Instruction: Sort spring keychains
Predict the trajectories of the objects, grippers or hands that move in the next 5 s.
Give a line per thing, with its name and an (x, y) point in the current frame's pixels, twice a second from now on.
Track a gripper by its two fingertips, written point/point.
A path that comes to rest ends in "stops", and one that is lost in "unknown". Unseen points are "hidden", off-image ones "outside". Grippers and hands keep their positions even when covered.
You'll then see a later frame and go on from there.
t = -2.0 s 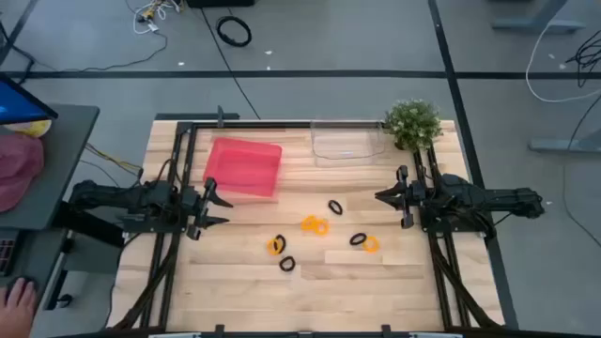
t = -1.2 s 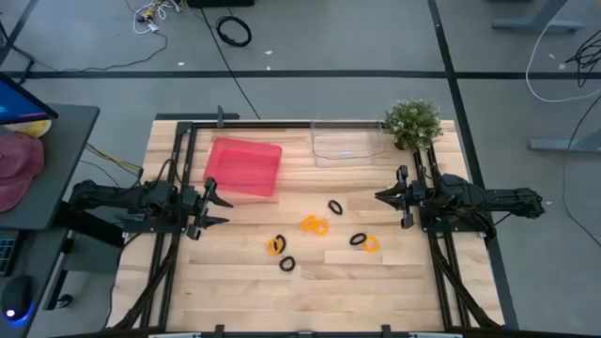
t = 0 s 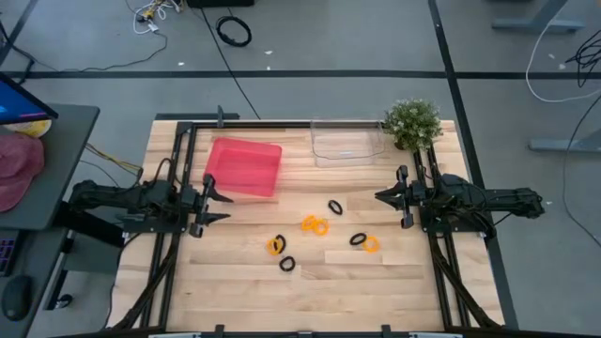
robot's left gripper: (233, 203)/(230, 216) (229, 183)/(229, 196) (209, 162)/(205, 173) (191, 148)/(188, 158) (185, 145)/(185, 146) (219, 150)/(219, 153) (233, 160)/(235, 175) (238, 164)/(240, 178) (250, 181)/(250, 195) (258, 184)/(258, 198) (265, 177)/(265, 191)
robot's right gripper: (375, 198)/(374, 195) (377, 194)/(377, 191) (397, 159)/(396, 158) (402, 149)/(401, 148) (402, 127)/(402, 126) (377, 146)/(378, 141) (354, 184)/(355, 172) (358, 216)/(361, 205) (371, 245)/(375, 234) (381, 256)/(386, 246) (379, 256)/(384, 249)

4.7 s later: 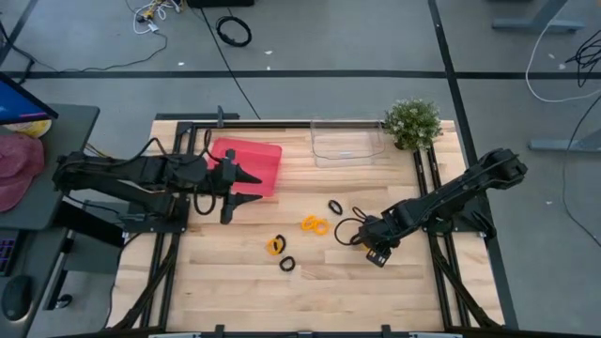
orange spring keychain: (371, 244) (371, 244) (371, 244) (370, 244) (370, 235) (367, 193) (365, 152) (344, 124) (336, 131) (332, 137) (330, 141)
robot's right gripper: (380, 254)/(385, 246) (379, 257)/(383, 250) (378, 248)/(383, 240) (377, 247)/(381, 242) (382, 250)/(382, 249) (382, 222)/(382, 222) (371, 143)/(371, 143) (350, 117)/(350, 117) (340, 127)/(340, 127) (337, 135)/(337, 135) (334, 141)/(334, 141)

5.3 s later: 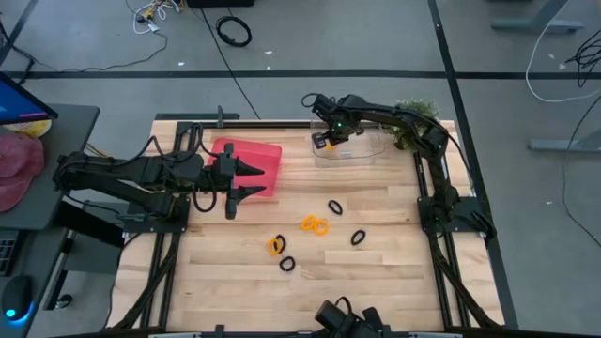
robot's right gripper: (334, 145)/(334, 145) (333, 147)/(337, 146) (336, 140)/(346, 136) (348, 146)/(358, 141) (356, 192)/(362, 182) (370, 226)/(372, 214) (369, 235)/(373, 225) (364, 232)/(370, 224) (363, 233)/(369, 226) (363, 230)/(364, 229) (365, 230)/(365, 230)

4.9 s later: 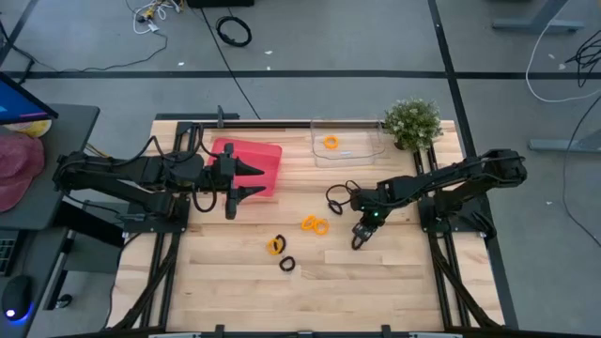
black spring keychain: (358, 241) (357, 242) (357, 242) (356, 243) (354, 245) (346, 240) (320, 211) (309, 160) (309, 161) (308, 162) (305, 167)
robot's left gripper: (264, 173)/(266, 188) (264, 173)/(266, 188) (264, 173)/(266, 188) (264, 173)/(266, 188) (264, 173)/(266, 188) (264, 173)/(266, 188) (264, 173)/(266, 188) (266, 167)/(268, 181) (277, 156)/(278, 170) (297, 148)/(298, 163) (301, 149)/(302, 163)
robot's right gripper: (364, 230)/(364, 230) (362, 232)/(365, 229) (360, 237)/(366, 231) (358, 237)/(362, 233) (360, 239)/(360, 239) (353, 236)/(353, 236) (328, 205)/(328, 205) (316, 154)/(316, 154) (316, 151)/(316, 151) (314, 156)/(314, 156) (310, 160)/(310, 160)

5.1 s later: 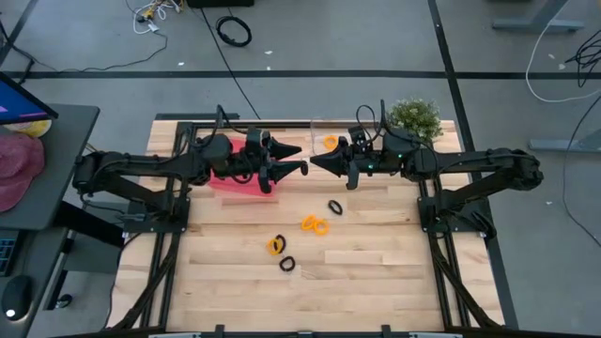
black spring keychain: (304, 168) (304, 168) (304, 165) (304, 164) (288, 150) hidden hidden (219, 147) (227, 152) (228, 156) (226, 163)
robot's left gripper: (302, 150)/(303, 163) (306, 151)/(306, 160) (306, 156)/(306, 156) (306, 156)/(306, 157) (294, 144)/(294, 144) (251, 129)/(251, 129) (224, 131)/(224, 131) (224, 138)/(224, 138) (233, 145)/(233, 145) (234, 150)/(234, 150) (231, 159)/(231, 159)
robot's right gripper: (310, 159)/(310, 159) (311, 160)/(311, 160) (310, 160)/(310, 160) (311, 162)/(310, 159) (318, 159)/(318, 153) (319, 166)/(321, 160) (319, 163)/(320, 157) (320, 164)/(321, 158) (321, 158)/(322, 152) stops

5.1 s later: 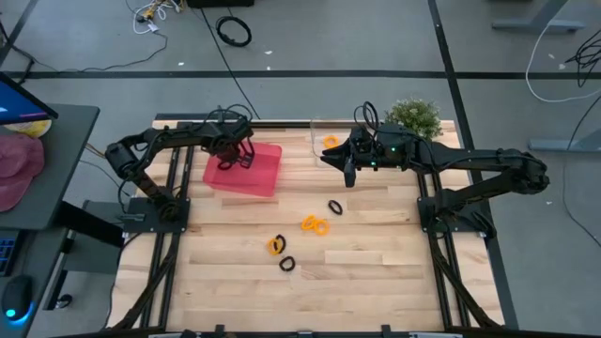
robot's left gripper: (232, 158)/(232, 158) (233, 158)/(233, 158) (234, 158)/(234, 158) (234, 161)/(234, 161) (234, 161)/(236, 162) (232, 159)/(240, 163) (238, 150)/(250, 156) (266, 132)/(271, 138) (280, 156)/(280, 157) (274, 165)/(274, 165) (247, 169)/(247, 169)
robot's right gripper: (321, 158)/(322, 153) (321, 158)/(322, 153) (321, 158)/(322, 153) (321, 158)/(322, 153) (321, 158)/(322, 153) (321, 158)/(322, 153) (321, 158)/(322, 153) (320, 159)/(322, 153) (320, 162)/(321, 156) (327, 170)/(328, 165) (341, 180)/(343, 176)

